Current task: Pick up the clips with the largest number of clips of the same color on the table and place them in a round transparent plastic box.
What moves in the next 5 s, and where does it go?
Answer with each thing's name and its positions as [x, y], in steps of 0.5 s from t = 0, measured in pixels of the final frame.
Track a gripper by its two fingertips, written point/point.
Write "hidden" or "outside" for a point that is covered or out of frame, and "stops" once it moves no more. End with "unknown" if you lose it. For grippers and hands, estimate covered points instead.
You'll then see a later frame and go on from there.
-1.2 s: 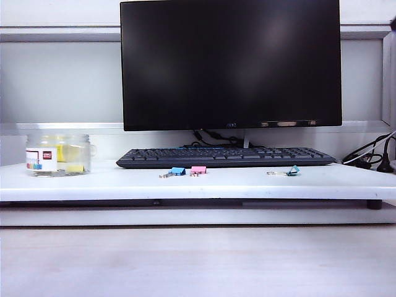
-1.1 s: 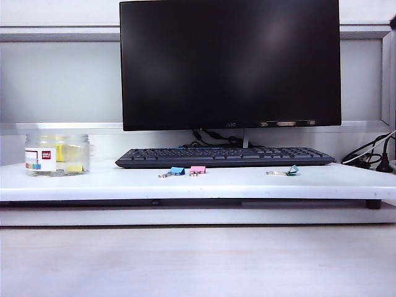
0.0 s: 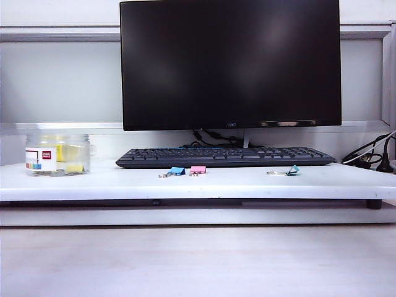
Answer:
robot's right gripper: outside outside [389, 127]/outside outside outside outside outside outside outside outside outside

